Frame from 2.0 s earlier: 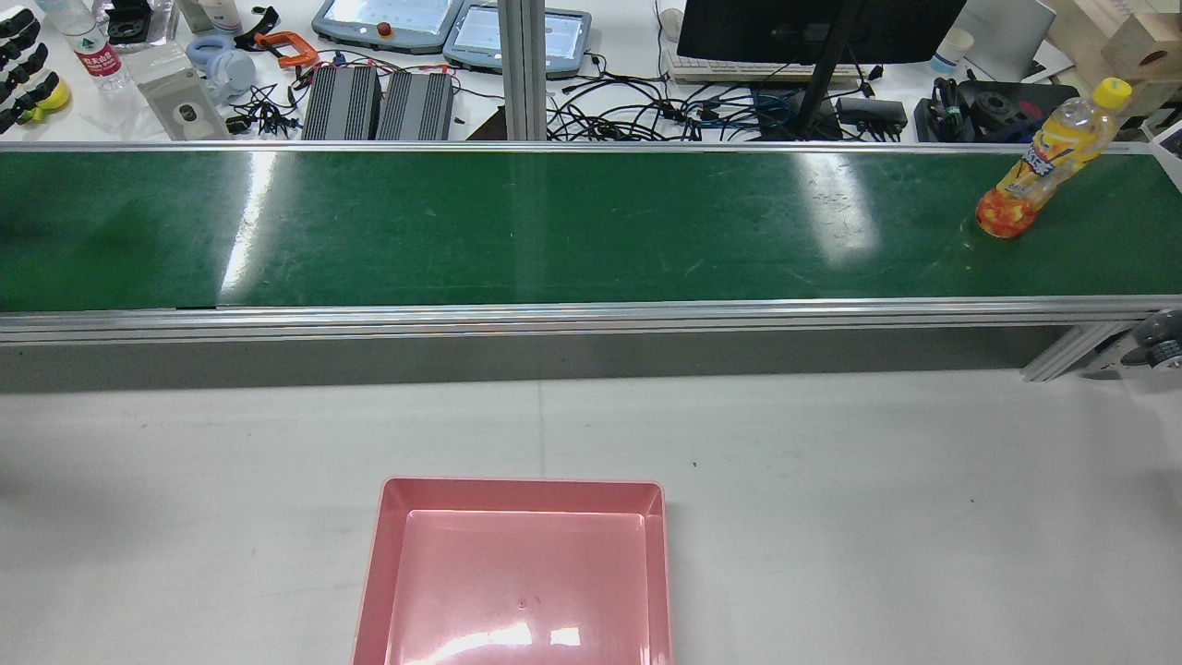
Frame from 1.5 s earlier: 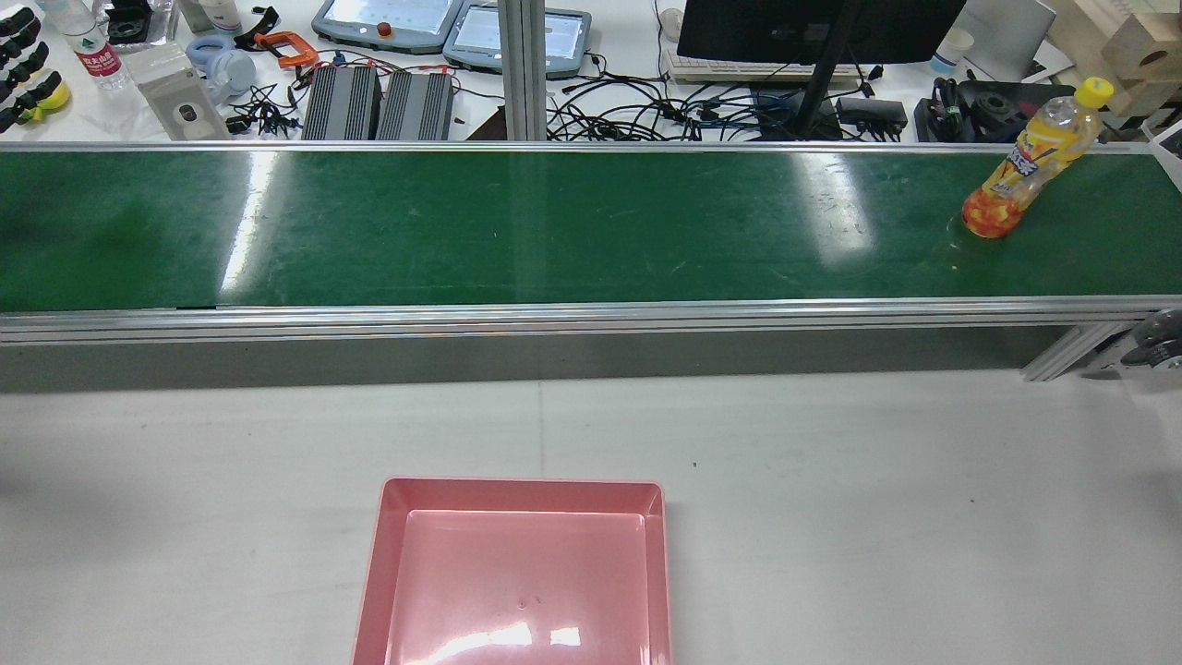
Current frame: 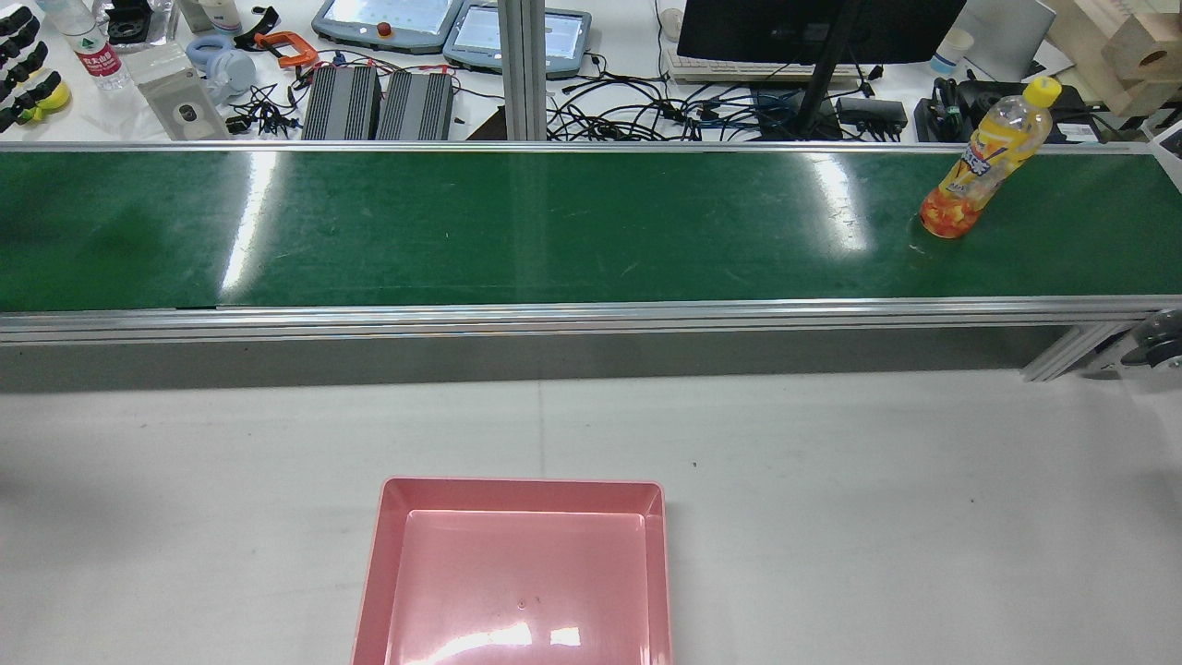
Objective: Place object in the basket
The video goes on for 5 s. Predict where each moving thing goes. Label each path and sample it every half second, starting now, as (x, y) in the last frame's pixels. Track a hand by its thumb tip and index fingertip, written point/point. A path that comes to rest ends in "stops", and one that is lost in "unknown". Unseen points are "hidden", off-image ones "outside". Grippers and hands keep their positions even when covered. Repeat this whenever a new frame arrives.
orange drink bottle with yellow cap: (990, 161) (974, 161) (958, 161) (943, 161) (926, 160) (909, 159) (892, 159) (876, 159) (860, 159) (843, 159) (827, 159)
five-fingered robot hand: (0, 155)/(30, 9) (0, 155)/(30, 9) (0, 155)/(30, 9) (0, 155)/(30, 9) (0, 155)/(32, 9) (1, 156)/(35, 10) (6, 160)/(43, 16) (17, 169)/(55, 25) stops

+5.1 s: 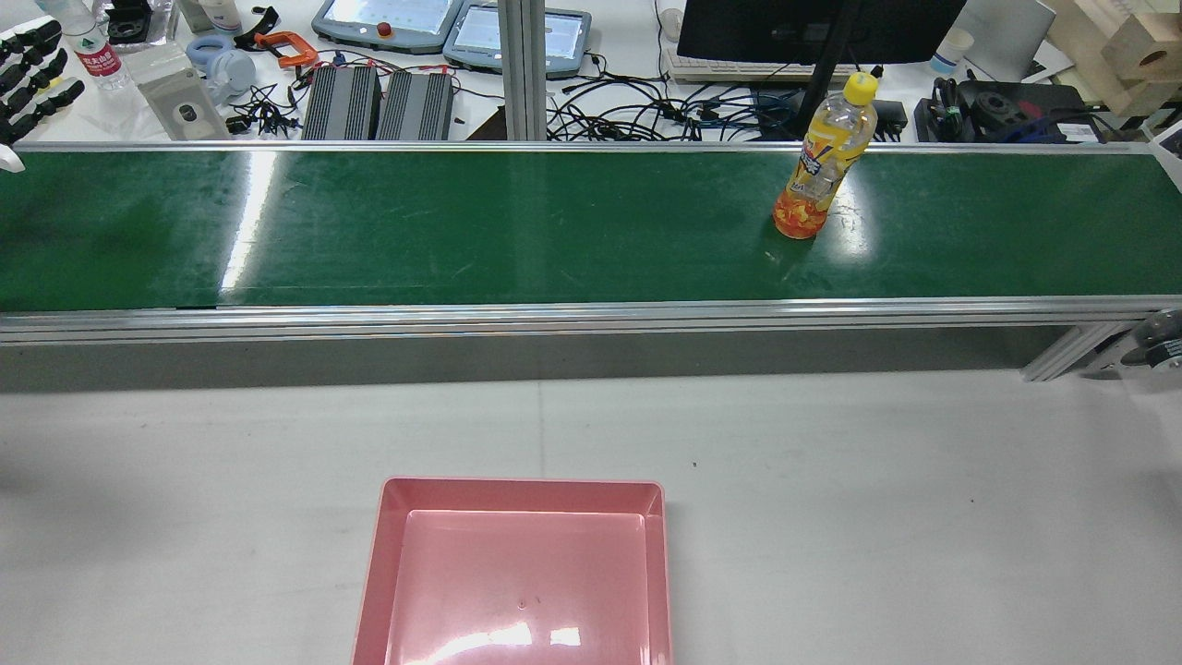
orange drink bottle with yellow cap: (826, 159) (809, 159) (793, 159) (777, 159) (760, 159) (743, 159) (725, 159) (709, 159) (694, 159) (677, 159) (661, 159)
five-fingered robot hand: (22, 168)/(59, 24) (23, 168)/(60, 24) (24, 167)/(61, 24) (24, 166)/(61, 24) (24, 168)/(63, 24) (24, 168)/(63, 24) (26, 168)/(63, 24) (26, 168)/(63, 24) (25, 167)/(62, 21) (27, 168)/(63, 20) (50, 180)/(77, 30)

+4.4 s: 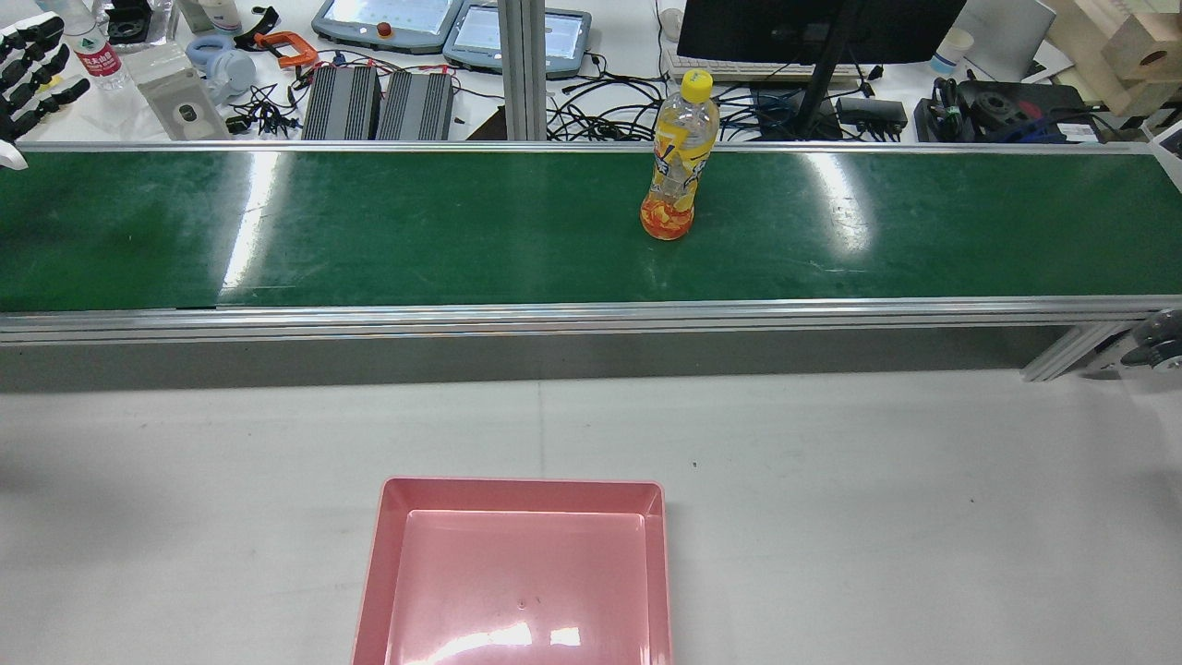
orange drink bottle with yellow cap: (680, 159) (663, 159) (646, 159) (628, 159) (611, 159) (593, 159) (577, 159) (560, 159) (542, 159) (524, 159) (507, 159)
five-fingered robot hand: (24, 166)/(61, 18) (47, 178)/(74, 28) (70, 194)/(96, 43) stops

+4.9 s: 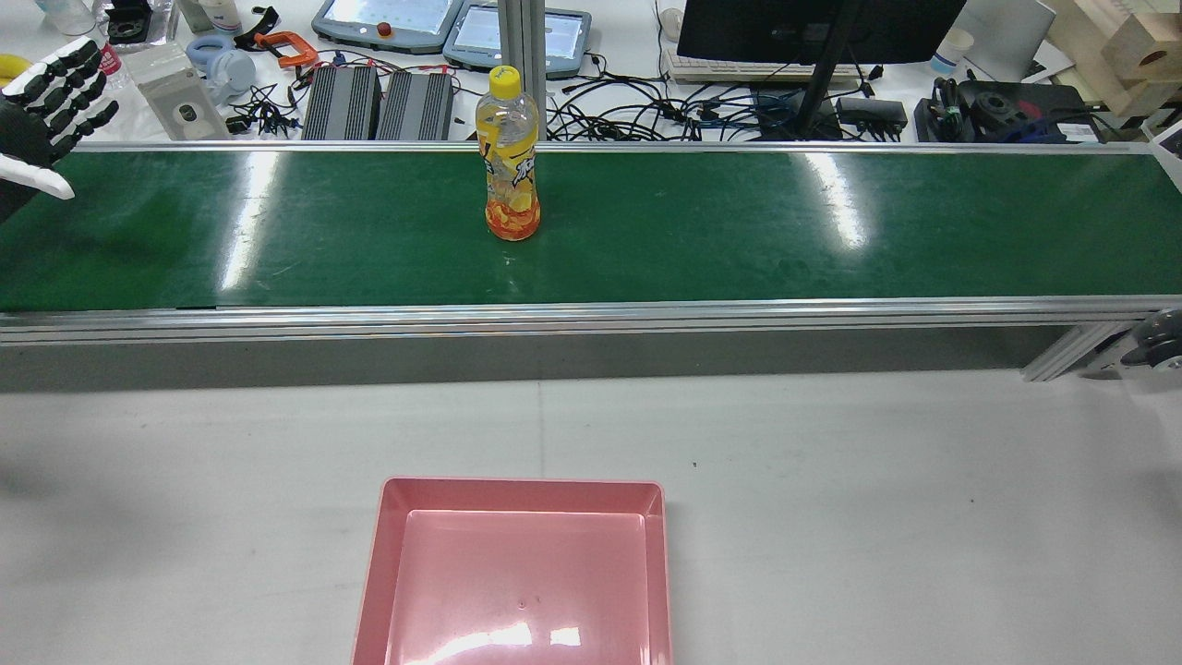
orange drink bottle with yellow cap: (510, 159) (492, 159) (474, 159) (456, 159) (438, 158) (421, 157) (403, 157) (384, 157) (365, 157) (347, 157) (329, 157)
five-fingered robot hand: (70, 194)/(94, 42) (70, 194)/(94, 42) (71, 193)/(95, 42) (83, 187)/(105, 34) (125, 182)/(141, 26) (187, 197)/(203, 46) (245, 192)/(258, 40) (284, 206)/(297, 54) (326, 199)/(338, 57) stops

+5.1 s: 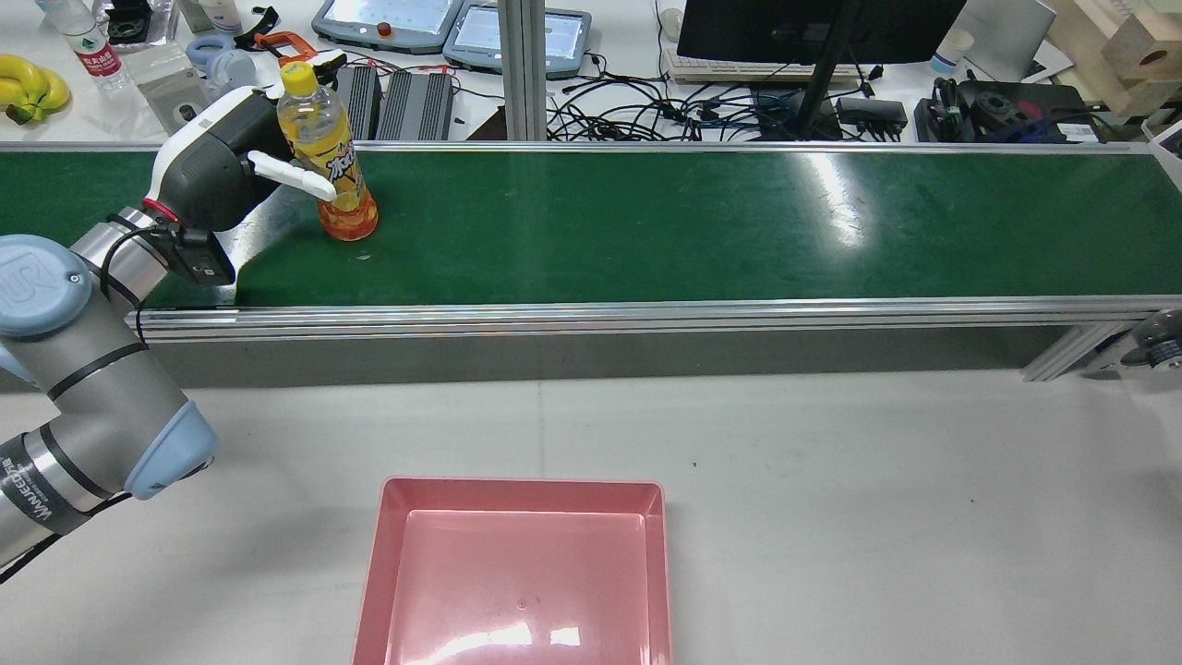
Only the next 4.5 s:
orange drink bottle with yellow cap: (327, 157) (314, 153) (302, 155) (308, 160) (324, 158) (391, 219) (442, 318) (427, 419) (412, 521) (403, 584)
five-fingered robot hand: (332, 196)/(345, 55) (336, 201)/(353, 58) (346, 197)/(341, 88) (355, 171)/(345, 104) (374, 160)/(367, 101) (440, 229)/(440, 161) (492, 336)/(508, 245) (479, 442)/(525, 295) (466, 547)/(542, 344) (458, 613)/(552, 375)

